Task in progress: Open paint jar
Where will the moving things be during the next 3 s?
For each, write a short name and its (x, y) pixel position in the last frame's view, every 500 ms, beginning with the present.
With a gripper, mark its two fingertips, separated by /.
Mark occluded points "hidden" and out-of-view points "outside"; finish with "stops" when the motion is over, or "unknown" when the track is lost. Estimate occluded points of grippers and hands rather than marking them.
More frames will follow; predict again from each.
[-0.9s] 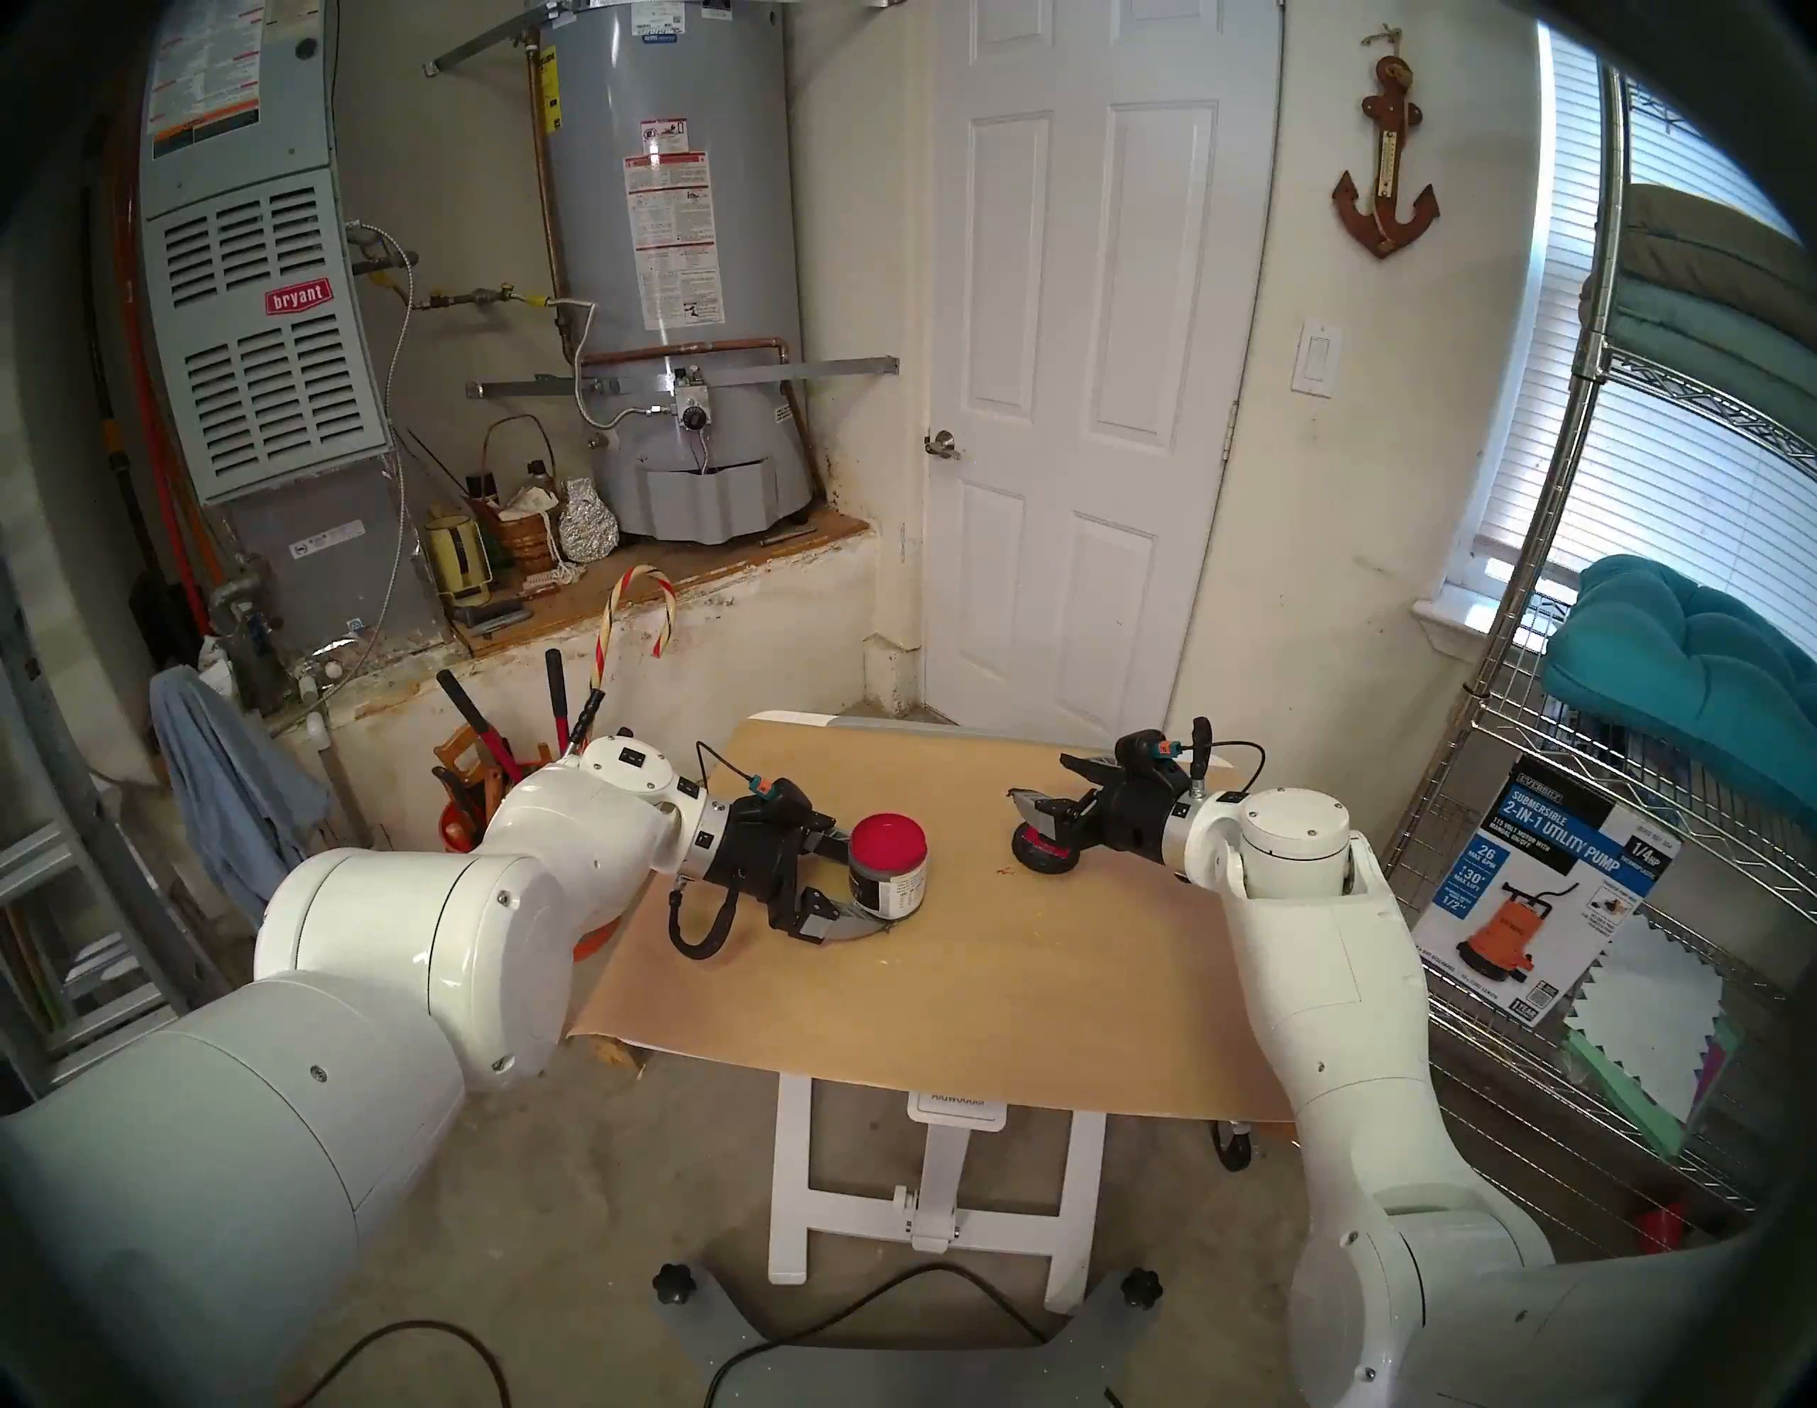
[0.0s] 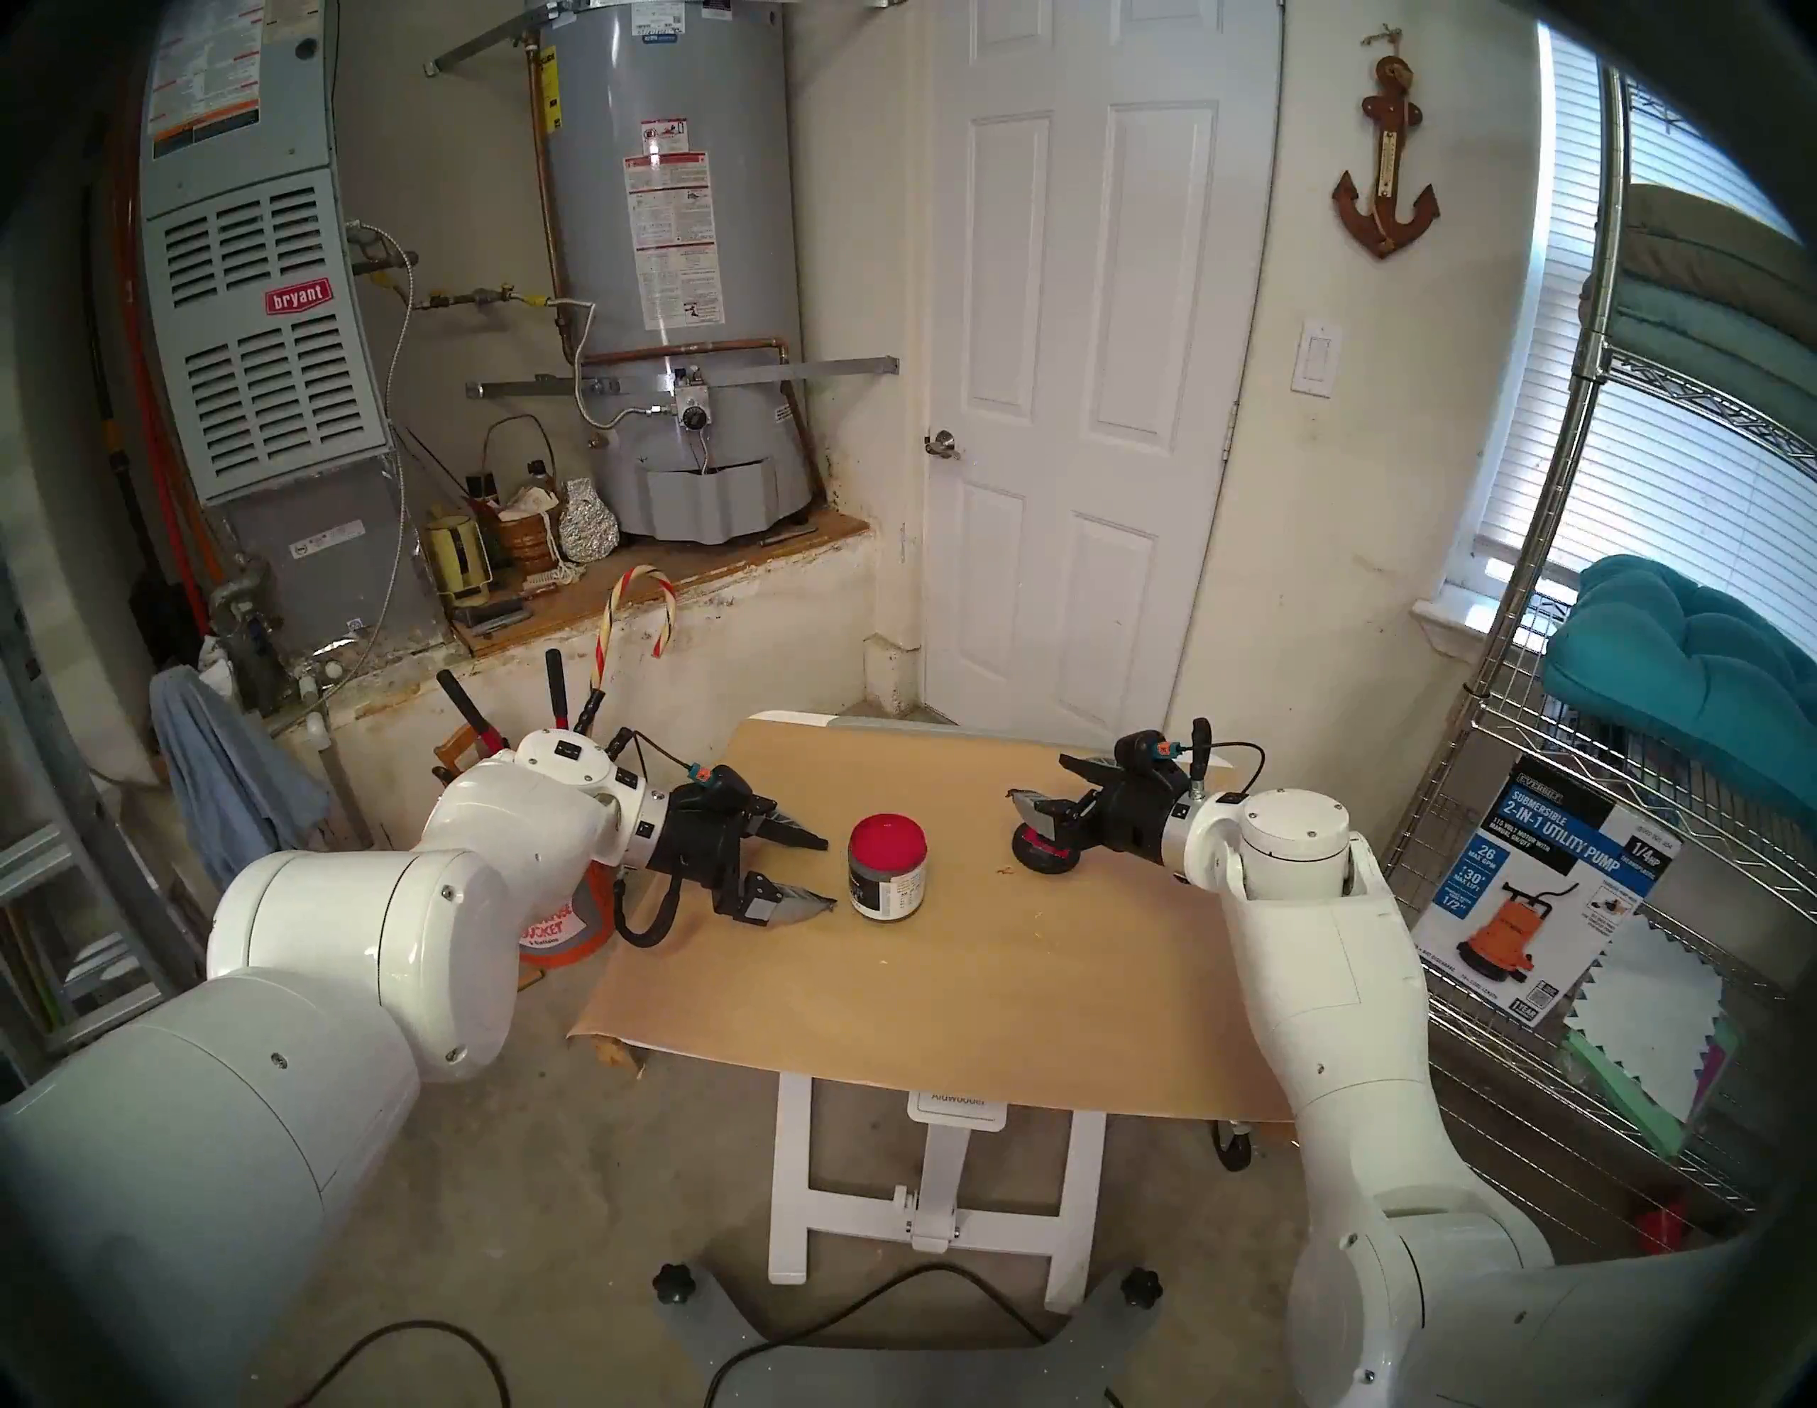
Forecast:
robot's left gripper: (818, 843)/(826, 896) (777, 758)/(800, 808) (799, 652)/(842, 687) (807, 618)/(861, 644) (799, 610)/(856, 636) stops
robot's right gripper: (1062, 762)/(1011, 791) (1067, 761)/(1016, 789) (1078, 740)/(1022, 760) (1113, 686)/(1049, 693) (1126, 673)/(1058, 675) stops

